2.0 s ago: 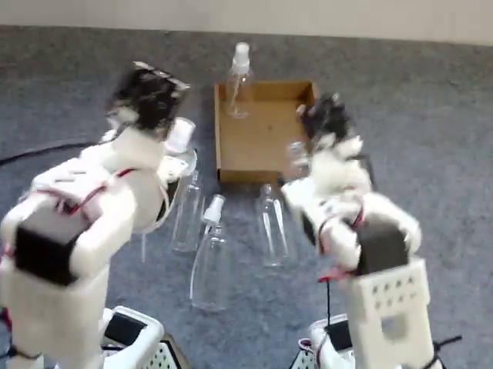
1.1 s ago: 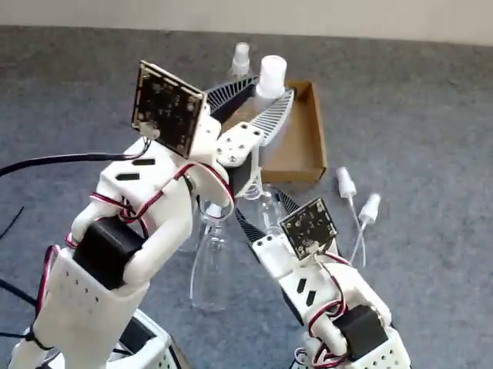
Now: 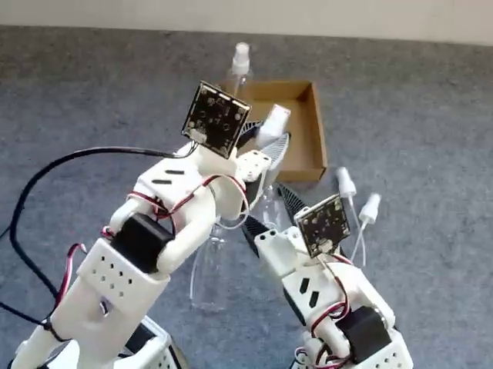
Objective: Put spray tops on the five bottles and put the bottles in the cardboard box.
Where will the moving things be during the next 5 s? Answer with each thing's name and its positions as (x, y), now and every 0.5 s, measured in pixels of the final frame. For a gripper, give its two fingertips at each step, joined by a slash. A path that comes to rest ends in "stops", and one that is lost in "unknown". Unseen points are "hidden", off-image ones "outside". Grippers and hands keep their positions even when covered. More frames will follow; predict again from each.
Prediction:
white spray top with tube: (270, 134) (262, 148) (264, 159) (268, 160) (277, 151) (261, 105) (231, 89) (235, 86) (261, 68) (287, 50) (284, 60)
clear plastic bottle: (267, 212) (270, 208) (271, 208) (274, 206) (281, 200) (263, 163) (235, 149) (239, 140) (263, 116) (287, 91) (285, 98)
left gripper: (262, 123)/(289, 134) (251, 139)/(281, 150) (238, 122)/(260, 128) (231, 117)/(252, 124) (194, 116)/(227, 126) (190, 154)/(224, 161) (202, 181)/(234, 186) (192, 177)/(225, 181) (170, 169)/(205, 171) (148, 161)/(185, 161) (148, 161)/(185, 161)
right gripper: (242, 206)/(278, 184) (247, 197)/(286, 177) (246, 192)/(287, 176) (247, 189)/(291, 174) (256, 182)/(299, 171) (241, 146)/(283, 136) (212, 133)/(251, 122) (216, 123)/(252, 114) (241, 97)/(277, 91) (267, 71)/(301, 69) (266, 81)/(300, 77)

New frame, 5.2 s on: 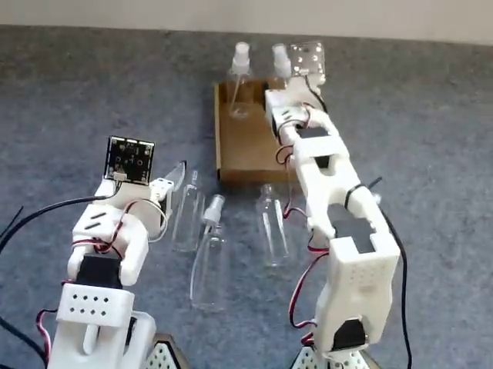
white spray top with tube: (283, 65) (291, 58) (295, 59) stops
left gripper: (148, 161)/(185, 161) (148, 161)/(185, 161) (148, 161)/(185, 161) (148, 161)/(185, 161) (148, 161)/(185, 161) (148, 161)/(185, 161) (148, 161)/(185, 161) (148, 161)/(185, 161) (135, 160)/(173, 159) (84, 164)/(122, 161) (34, 173)/(70, 168)
right gripper: (266, 85)/(299, 81) (273, 78)/(305, 76) (274, 79)/(308, 77) (277, 80)/(314, 76) (284, 78)/(321, 76) (299, 93)/(334, 91) (318, 145)/(349, 147) (365, 207)/(387, 214) (358, 196)/(372, 199) (266, 174)/(280, 172) (136, 184)/(149, 177)

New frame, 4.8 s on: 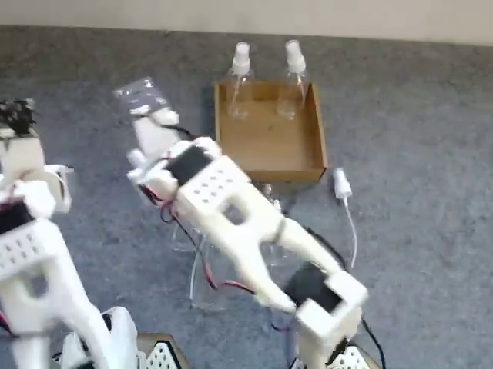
white spray top with tube: hidden hidden (132, 208) (132, 208) (132, 209) (126, 211) (126, 211) (126, 211) (125, 209) (145, 189) (145, 189)
clear plastic bottle: (272, 227) (272, 227) (272, 227) (272, 227) (272, 227) (272, 227) (272, 227) (269, 229) (377, 224) (408, 219) hidden
left gripper: (35, 173)/(72, 168) (32, 174)/(66, 168) (62, 180)/(94, 176) (104, 192)/(133, 191) (114, 195)/(141, 194) (120, 194)/(135, 194) (120, 194)/(134, 194) (120, 194)/(134, 194) (121, 193)/(136, 194) (143, 175)/(157, 178) (143, 175)/(157, 178)
right gripper: (145, 178)/(157, 171) (122, 192)/(136, 186) (210, 170)/(232, 162) (344, 192)/(368, 192) (344, 198)/(369, 198) (326, 202)/(353, 201) (251, 217)/(280, 208) (255, 229)/(282, 221) (364, 217)/(391, 220) (396, 209)/(422, 218) (401, 201)/(428, 211)

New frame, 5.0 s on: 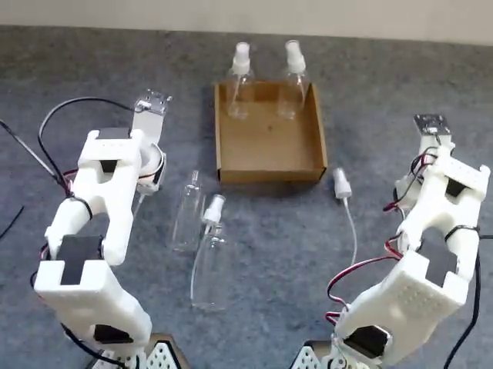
white spray top with tube: (145, 189) (134, 169) (123, 149) (131, 118) (165, 84) (197, 67) (239, 71) (270, 91) (277, 104) (275, 119) (272, 137)
clear plastic bottle: hidden hidden hidden (329, 139) (268, 167) (260, 199) (257, 214) (258, 214) (268, 207) (275, 200) (277, 198)
left gripper: (143, 175)/(157, 178) (130, 153)/(147, 156) (118, 130)/(137, 133) (124, 99)/(150, 104) (157, 64)/(193, 72) (189, 42)/(227, 51) (231, 49)/(267, 58) (263, 71)/(295, 83) (271, 83)/(301, 97) (266, 91)/(292, 103) (258, 99)/(278, 108)
right gripper: (401, 201)/(428, 211) (379, 169)/(410, 175) (357, 136)/(393, 139) (304, 125)/(343, 122) (241, 152)/(281, 142) (233, 187)/(275, 173) (230, 201)/(270, 186) (230, 201)/(269, 186) (240, 194)/(279, 177) (246, 186)/(285, 167) (246, 180)/(286, 161)

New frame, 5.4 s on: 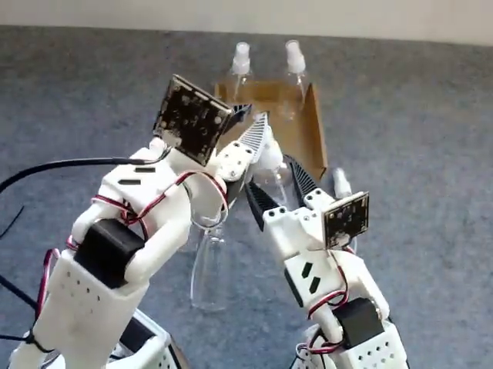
white spray top with tube: (269, 151) (268, 147) (267, 142) (255, 105) (211, 116) (204, 118) (244, 100) (280, 78) (256, 85) (232, 91) (227, 91)
clear plastic bottle: (278, 195) (280, 191) (282, 186) (271, 151) (231, 159) (221, 157) (254, 136) (284, 112) (263, 118) (242, 124) (238, 125)
left gripper: (251, 106)/(267, 112) (215, 111)/(243, 119) (178, 116)/(219, 126) (157, 154)/(197, 159) (174, 166)/(212, 171) (182, 176)/(219, 181) (162, 173)/(200, 176) (135, 165)/(172, 165) (136, 166)/(172, 166) stops
right gripper: (246, 175)/(286, 156) (248, 168)/(286, 151) (249, 161)/(287, 146) (240, 131)/(283, 123) (198, 142)/(239, 132) (192, 146)/(230, 133) (229, 124)/(265, 115) (261, 94)/(297, 91) (241, 103)/(275, 96) (221, 112)/(254, 102) (216, 113)/(250, 102)

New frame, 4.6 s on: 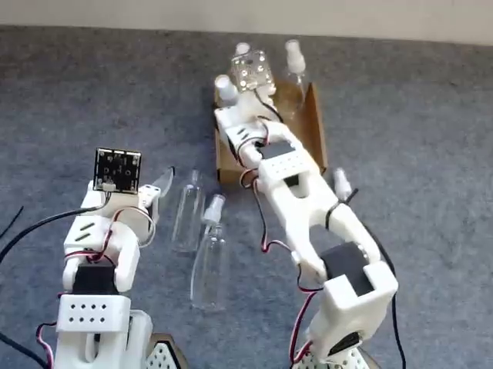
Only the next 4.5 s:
white spray top with tube: (227, 92) (227, 91) (232, 88) (232, 88) (239, 87) (243, 90) (243, 92) stops
right gripper: (216, 114)/(250, 103) (216, 112)/(250, 101) (217, 106)/(253, 99) (216, 106)/(253, 99) (219, 106)/(258, 98) (220, 110)/(262, 101) (224, 113)/(264, 103) (227, 116)/(267, 106) (217, 157)/(254, 146) (197, 224)/(230, 210)

